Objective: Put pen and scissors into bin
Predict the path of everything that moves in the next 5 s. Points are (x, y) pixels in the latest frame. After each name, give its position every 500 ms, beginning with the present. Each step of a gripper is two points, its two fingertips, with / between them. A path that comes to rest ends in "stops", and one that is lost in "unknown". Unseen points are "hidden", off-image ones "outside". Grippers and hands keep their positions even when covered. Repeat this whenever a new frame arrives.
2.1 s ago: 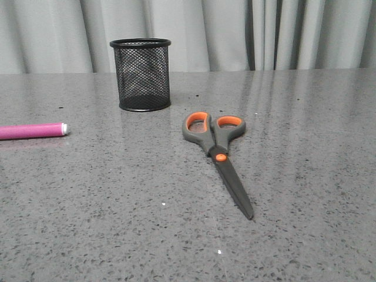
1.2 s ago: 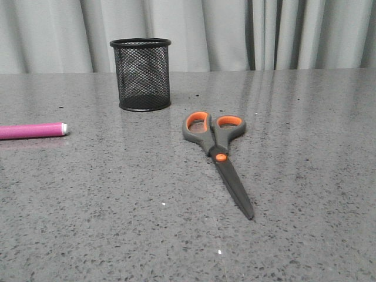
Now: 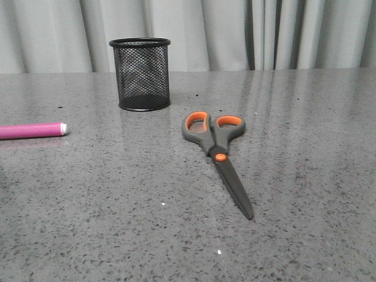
pink pen: (28, 132) (28, 132) (28, 132) (33, 100) (45, 21) hidden (137, 21) (149, 60) (146, 65) stops
robot's left gripper: outside outside (66, 137)/(57, 149) (71, 155)/(63, 167) (101, 32)/(103, 34) outside outside outside outside stops
robot's right gripper: outside outside outside outside outside outside outside outside outside (259, 14)/(292, 15) (205, 108)/(241, 102)

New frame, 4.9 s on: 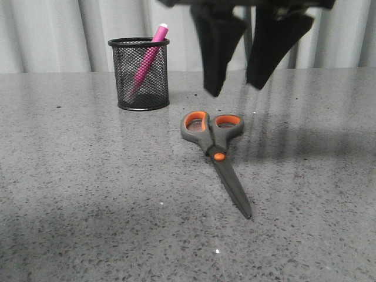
grey and orange scissors: (219, 153) (216, 151) (212, 150) (210, 93) (208, 9) hidden (135, 43) (135, 45) (133, 45) stops
robot's right gripper: (214, 88)/(250, 83) (193, 146)/(229, 139) (188, 152)/(220, 145) (197, 119)/(216, 115) outside outside (119, 15)/(132, 15) (122, 30)/(135, 30) (113, 28)/(141, 28) outside outside

